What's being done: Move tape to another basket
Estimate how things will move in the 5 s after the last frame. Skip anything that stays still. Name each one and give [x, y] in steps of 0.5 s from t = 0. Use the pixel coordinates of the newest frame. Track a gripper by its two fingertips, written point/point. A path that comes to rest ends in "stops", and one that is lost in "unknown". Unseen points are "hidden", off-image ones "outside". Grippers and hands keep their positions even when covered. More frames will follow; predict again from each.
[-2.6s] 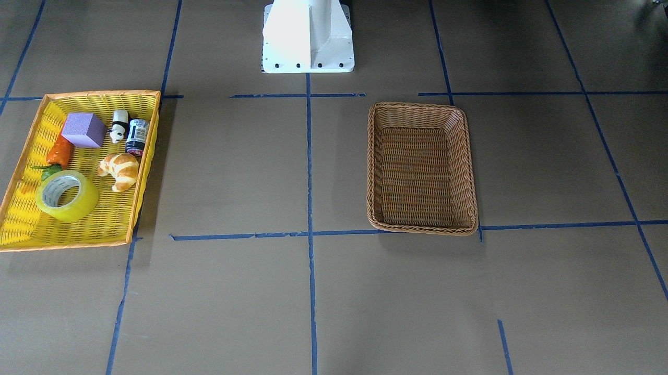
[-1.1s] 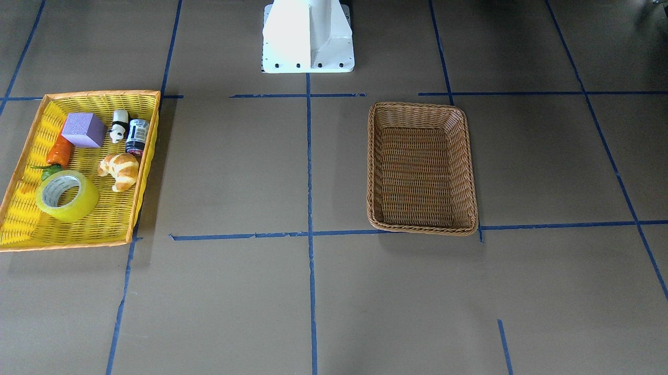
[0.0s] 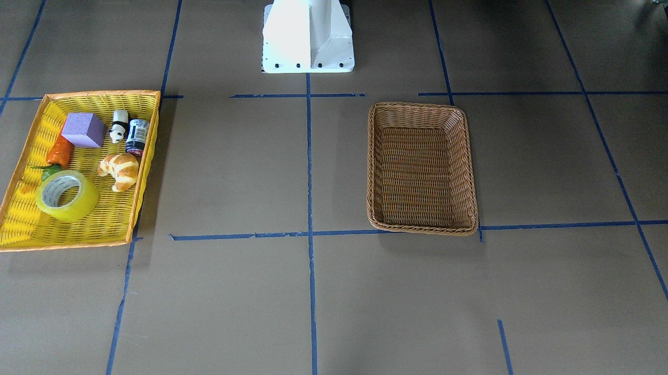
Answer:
yellow tape roll: [68, 196] [68, 196] [68, 196] [68, 196] [68, 196] [80, 188] [91, 180] [130, 160] [178, 134] [236, 76] [275, 33]
robot's left gripper: outside outside outside outside outside outside outside [611, 142]/[576, 135] [476, 142]/[441, 130] [408, 111]/[380, 92] [349, 54]/[335, 19]
robot's right gripper: outside outside [27, 187]/outside [54, 196]/[16, 205] [61, 196]/[32, 203] [58, 199]/[44, 202] [71, 189]/[63, 192] [125, 160]/[118, 162] [216, 117]/[210, 119] [257, 77]/[253, 81] [272, 39]/[269, 44]

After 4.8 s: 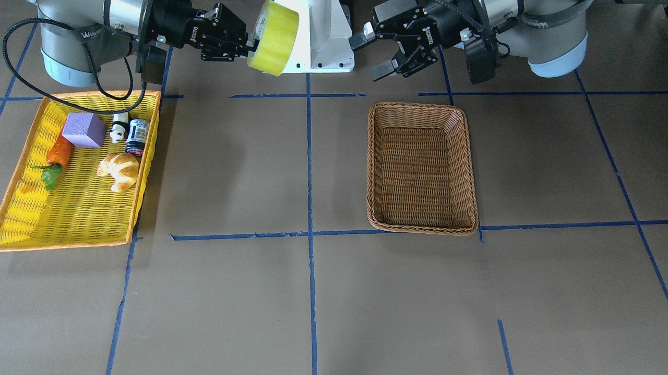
yellow tape roll: [273, 37] [278, 25] [282, 12] [288, 4] [293, 1] [300, 0] [311, 1] [338, 52] [369, 106] [399, 135] [425, 145]
robot's left gripper: [370, 78]/[350, 50] [324, 16]/outside outside outside outside outside outside [326, 25]/[326, 25] [358, 113]/[358, 113] [395, 140]/[395, 140] [406, 148]/[406, 148]
robot's right gripper: [266, 52]/[263, 57] [276, 24]/[274, 29] [280, 11]/[279, 16] outside/[287, 4] outside/[291, 1] outside/[290, 6] outside/[278, 15] [239, 27]/[235, 53] [173, 86]/[165, 105] [109, 112]/[99, 126] [81, 122]/[67, 135]

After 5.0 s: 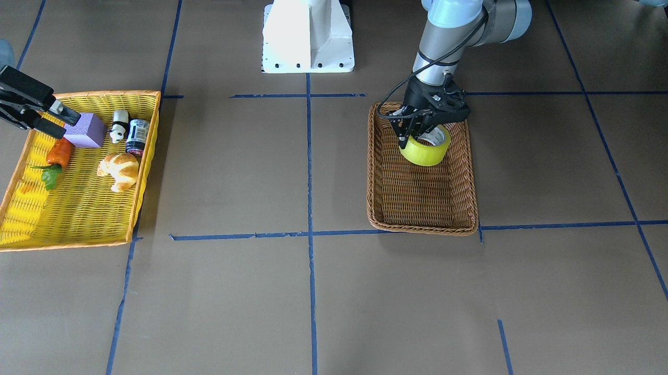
yellow tape roll: [425, 145] [421, 155] [417, 166] stops
robot's left gripper: [406, 148]/[406, 148] [403, 158]/[402, 158] [406, 160]/[400, 162] [437, 154]/[412, 157] [553, 140]/[521, 138] outside/[642, 129] outside outside outside outside outside
robot's right gripper: [81, 121]/[67, 135] [85, 124]/[70, 136] [87, 126]/[72, 137] [76, 132]/[60, 142] [48, 151]/[24, 161] outside outside outside outside outside outside

